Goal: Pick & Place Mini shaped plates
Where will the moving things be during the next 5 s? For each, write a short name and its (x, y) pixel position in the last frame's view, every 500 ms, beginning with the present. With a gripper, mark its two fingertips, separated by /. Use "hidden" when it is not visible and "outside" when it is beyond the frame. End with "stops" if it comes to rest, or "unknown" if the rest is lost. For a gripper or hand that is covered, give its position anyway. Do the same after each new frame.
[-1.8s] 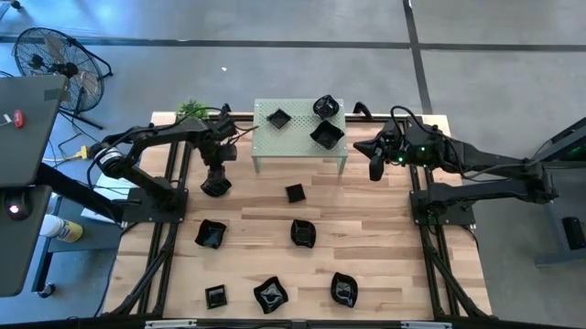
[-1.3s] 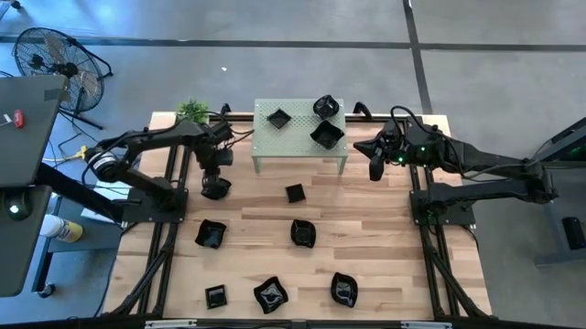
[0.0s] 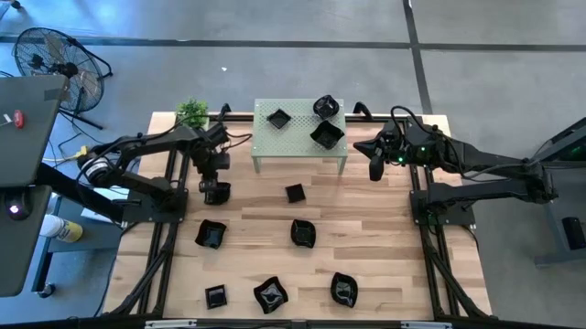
black curved mini bowl: (217, 193) (217, 193) (219, 190) (231, 172) (244, 154) (273, 147) (277, 146) (278, 144) (282, 139) (284, 138) (294, 128)
robot's left gripper: (217, 182)/(217, 182) (216, 180)/(217, 183) (220, 185)/(220, 185) (221, 172)/(221, 172) (236, 145)/(236, 145) (263, 140)/(263, 140) (266, 139)/(266, 139) (266, 136)/(266, 136) (270, 129)/(270, 129) (271, 130)/(271, 130) (262, 115)/(268, 120)
robot's right gripper: (353, 145)/(353, 145) (353, 145)/(353, 145) (353, 145)/(353, 145) (353, 145)/(353, 145) (342, 147)/(342, 147) (303, 143)/(305, 141) (292, 142)/(294, 141) (295, 137)/(297, 136) (294, 137)/(297, 135) (295, 134)/(295, 134) (298, 127)/(298, 127)

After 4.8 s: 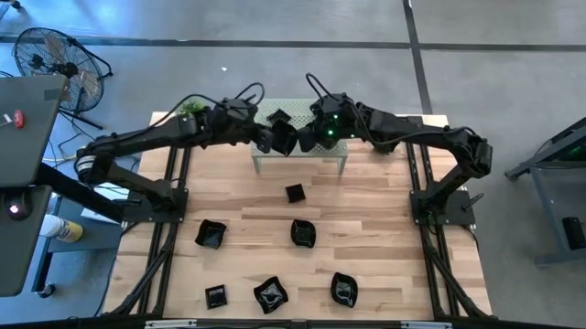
black curved mini bowl: (284, 138) (309, 113) (324, 100) (325, 104) stops
black square mini bowl: (211, 234) (211, 234) (211, 234) (211, 234) (211, 234) (211, 234) (211, 234) (211, 234) (217, 230) (225, 226) (233, 221)
robot's left gripper: (269, 126)/(272, 128) (265, 115)/(267, 117) (273, 120)/(273, 120) (265, 123)/(265, 123) (265, 129)/(265, 129) (256, 129)/(256, 129) (250, 165)/(250, 165) (223, 202)/(224, 207) (221, 219)/(221, 225) (220, 225)/(220, 226) (233, 212)/(233, 212)
robot's right gripper: (296, 132)/(296, 132) (318, 103)/(318, 103) (335, 102)/(335, 102) (338, 102)/(340, 103) (358, 107)/(358, 107) (372, 143)/(372, 143) (373, 152)/(374, 152) (367, 142)/(367, 142) (367, 141)/(367, 141) stops

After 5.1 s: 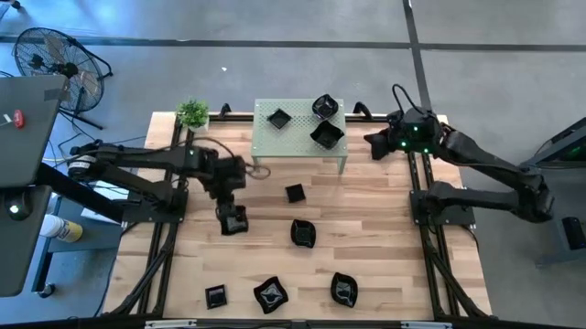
black square mini bowl: (234, 220) (258, 184) (277, 155) (279, 151) (271, 184) (256, 196) (256, 196) (256, 196) (255, 196) (258, 182) (265, 149)
robot's left gripper: (234, 206)/(234, 206) (256, 153)/(256, 153) (267, 143)/(267, 143) (268, 141)/(268, 141) (257, 122)/(263, 125) (250, 142)/(250, 143) (241, 178)/(243, 179) (239, 188)/(245, 189) (242, 193)/(243, 193) (244, 176)/(244, 176) (246, 138)/(246, 138)
robot's right gripper: (363, 138)/(363, 138) (333, 146)/(334, 146) (292, 152)/(294, 147) (289, 149)/(290, 149) (298, 136)/(298, 136) (312, 134)/(312, 134) (312, 133)/(312, 133) (312, 133)/(312, 132) (311, 131)/(312, 131) (312, 133)/(312, 132) (296, 135)/(298, 132)

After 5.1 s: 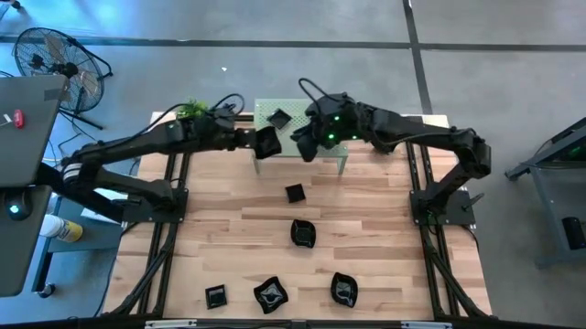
black square mini bowl: (266, 143) (276, 136) (276, 136) (280, 133) (296, 133) (313, 133) (326, 134) stops
robot's left gripper: (252, 135)/(252, 135) (260, 128)/(260, 128) (262, 128)/(262, 128) (254, 119)/(259, 120) (253, 119)/(254, 119) (262, 135)/(262, 135) (260, 138)/(260, 138) (260, 138)/(260, 138) (259, 142)/(259, 142) (258, 156)/(258, 156) (249, 164)/(249, 164)
robot's right gripper: (291, 138)/(294, 134) (288, 134)/(291, 131) (286, 137)/(288, 135) (294, 126)/(294, 126) (332, 122)/(332, 122) (333, 124)/(333, 124) (335, 124)/(335, 124) (335, 126)/(335, 126) (334, 124)/(336, 121) (321, 159)/(321, 159) (322, 215)/(323, 214)

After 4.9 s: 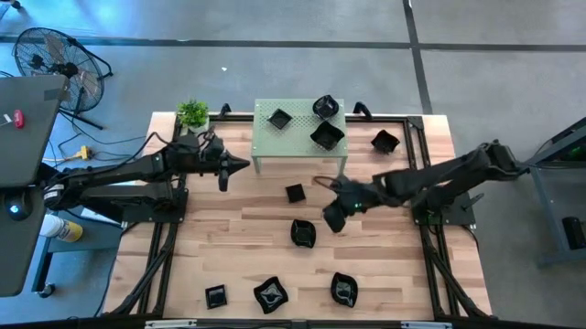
black curved mini bowl: (303, 233) (303, 233) (301, 233) (300, 204) (320, 130) (331, 98) (325, 105) stops
robot's left gripper: (250, 162)/(250, 162) (249, 160)/(249, 160) (248, 164)/(248, 164) (248, 164)/(248, 164) (248, 163)/(248, 163) (248, 161)/(248, 161) (247, 163)/(247, 163) (247, 165)/(247, 165) (247, 168)/(247, 168) (237, 190)/(237, 190) (225, 238)/(225, 238)
robot's right gripper: (323, 210)/(324, 209) (314, 227)/(318, 224) (308, 230)/(308, 230) (304, 213)/(304, 213) (333, 125)/(334, 125) (336, 105)/(336, 105) (334, 105)/(336, 107) (334, 104)/(338, 106) (336, 107)/(336, 107) (326, 138)/(326, 138) (326, 153)/(326, 153)

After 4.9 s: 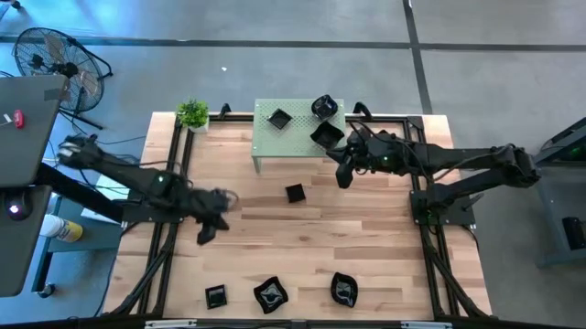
black square mini plate: (216, 296) (216, 296) (216, 297) (216, 297) (216, 298) (216, 297) (222, 288) (243, 209) (265, 131) (276, 114) (278, 116)
robot's left gripper: (229, 228)/(229, 228) (212, 264)/(212, 270) (217, 280)/(217, 287) (216, 288)/(216, 292) (215, 288)/(215, 292) (215, 289)/(216, 291) (219, 280)/(219, 280) (240, 172)/(240, 172) (258, 114)/(258, 114) (271, 108)/(271, 108) (271, 108)/(271, 108)

